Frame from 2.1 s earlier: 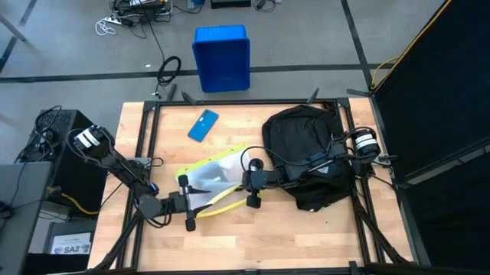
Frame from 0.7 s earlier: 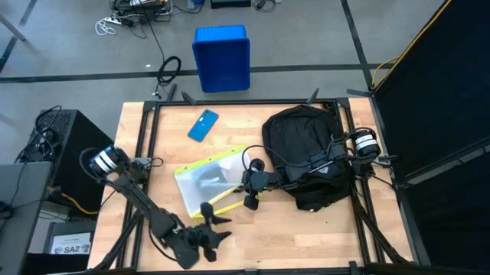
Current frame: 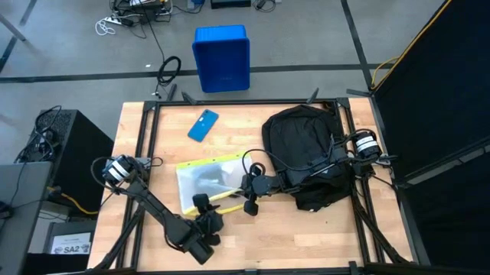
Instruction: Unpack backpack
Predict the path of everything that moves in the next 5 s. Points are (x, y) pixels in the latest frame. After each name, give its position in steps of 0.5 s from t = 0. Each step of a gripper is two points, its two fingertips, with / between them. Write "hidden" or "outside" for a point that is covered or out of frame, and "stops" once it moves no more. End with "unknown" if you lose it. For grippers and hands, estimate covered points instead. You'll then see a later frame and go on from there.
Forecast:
translucent pouch with yellow trim: (217, 184) (217, 184) (217, 184) (217, 184) (219, 183) (221, 179) (221, 179) (221, 182) (221, 186) (220, 190) (220, 194)
calculator: (214, 185) (214, 185) (214, 183) (214, 182) (214, 175) (215, 172) (215, 172) (215, 175) (215, 179) (216, 183) (217, 186)
robot's left gripper: (220, 206)/(222, 213) (215, 199)/(217, 204) (214, 195)/(215, 200) (214, 192)/(215, 197) (213, 186)/(214, 189) (217, 196)/(217, 196) (215, 204)/(215, 204) (210, 210)/(210, 210) (212, 206)/(213, 209) (211, 200)/(214, 210) (212, 199)/(214, 209)
robot's right gripper: (236, 192)/(236, 192) (235, 193)/(235, 193) (235, 194)/(235, 194) (235, 194)/(235, 194) (235, 194)/(235, 194) (235, 192)/(235, 192) (236, 193)/(236, 193) (230, 196)/(230, 196) (231, 202)/(231, 202) (231, 212)/(231, 212) (230, 216)/(230, 216)

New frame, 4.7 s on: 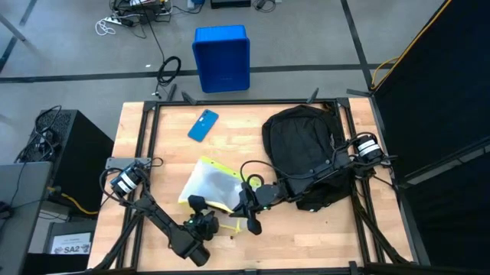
translucent pouch with yellow trim: (220, 194) (220, 194) (224, 195) (232, 197) (237, 194) (226, 194) (224, 193) (224, 191) (223, 187) (222, 185) (221, 184)
calculator: (217, 186) (218, 187) (221, 188) (225, 190) (223, 197) (212, 208) (209, 210) (208, 209) (214, 215) (213, 231) (212, 243)
black pen: hidden hidden hidden hidden hidden (212, 224) (212, 221) (212, 218) (212, 210) (214, 207) (215, 208)
black pen: hidden hidden hidden hidden hidden (214, 222) (214, 219) (214, 215) (213, 209) stops
small pink packet: hidden hidden hidden hidden hidden (226, 219) (226, 216) (227, 212) (227, 205) (227, 202) (227, 201)
robot's left gripper: (212, 199)/(214, 209) (214, 199)/(216, 210) (214, 196)/(216, 206) (217, 196)/(218, 198) (215, 201)/(215, 202) (200, 216)/(200, 216) (209, 206)/(209, 206) (205, 209)/(205, 209) (205, 218)/(205, 218) (202, 233)/(202, 233) (194, 249)/(194, 249)
robot's right gripper: (230, 216)/(230, 216) (230, 216)/(230, 216) (230, 219)/(230, 219) (231, 221)/(231, 221) (230, 214)/(230, 214) (231, 209)/(231, 209) (231, 207)/(231, 207) (230, 199)/(230, 199) (231, 195)/(231, 195) (235, 196)/(235, 196) (236, 197)/(236, 197)

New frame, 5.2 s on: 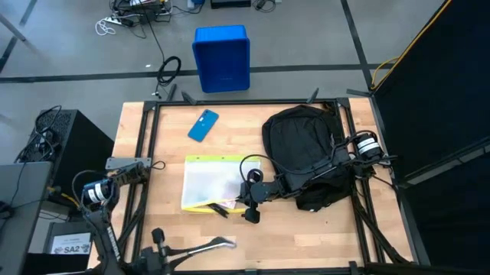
calculator: (213, 245) (228, 219) (211, 181) (199, 159) (201, 162) (210, 169) (222, 173) (225, 166) stops
robot's left gripper: (192, 251)/(192, 251) (209, 222)/(209, 222) (190, 170)/(190, 170) (184, 150)/(184, 150) (188, 151)/(188, 151) (202, 172)/(202, 172) (221, 155)/(221, 155) (233, 148)/(233, 148) (218, 171)/(218, 171) (222, 180)/(222, 182) (222, 171)/(222, 179)
robot's right gripper: (236, 200)/(236, 200) (238, 203)/(238, 203) (238, 203)/(238, 203) (237, 203)/(237, 203) (236, 202)/(236, 202) (236, 204)/(236, 204) (238, 210)/(238, 210) stops

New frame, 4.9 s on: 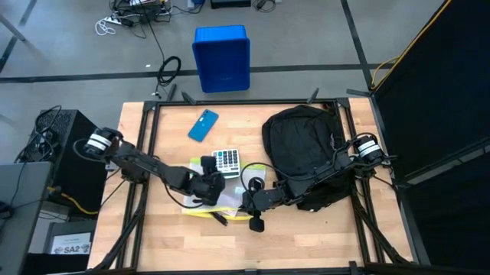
calculator: (226, 163) (227, 160) (230, 140) (233, 124) (239, 127) stops
robot's left gripper: (222, 172)/(222, 180) (224, 171)/(224, 172) (231, 150)/(231, 150) (232, 130)/(232, 130) (236, 135)/(236, 138) (228, 132)/(230, 141) (222, 190)/(221, 200) (224, 239)/(221, 249) (220, 221)/(220, 231) stops

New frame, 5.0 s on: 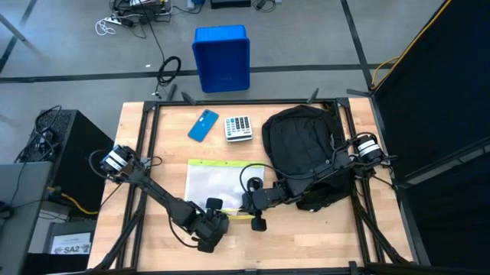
black pen: hidden hidden hidden hidden hidden (227, 186) hidden hidden hidden hidden (220, 147)
robot's left gripper: (223, 222)/(221, 231) (223, 214)/(222, 222) (223, 213)/(222, 217) (222, 223)/(222, 223) (226, 211)/(226, 211) (234, 157)/(234, 157) (229, 139)/(229, 139) (233, 143)/(233, 143) (235, 140)/(235, 140) (236, 142)/(236, 142) (231, 133)/(231, 140)

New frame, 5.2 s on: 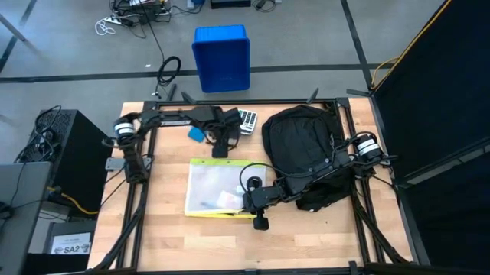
translucent pouch with yellow trim: (225, 188) (224, 187) (224, 188) (226, 192) (229, 192) stops
black pen: (217, 209) hidden (217, 208) hidden hidden (218, 212) (219, 212) (220, 209) (220, 210) (221, 214) (221, 222)
robot's left gripper: (226, 137)/(226, 145) (225, 194)/(224, 202) (228, 231)/(226, 239) (219, 220)/(219, 228) (216, 211)/(216, 218) (217, 207)/(217, 214) (215, 204)/(215, 212) (216, 202)/(216, 209) (220, 203)/(219, 209) (219, 210)/(219, 210) (217, 226)/(217, 226)

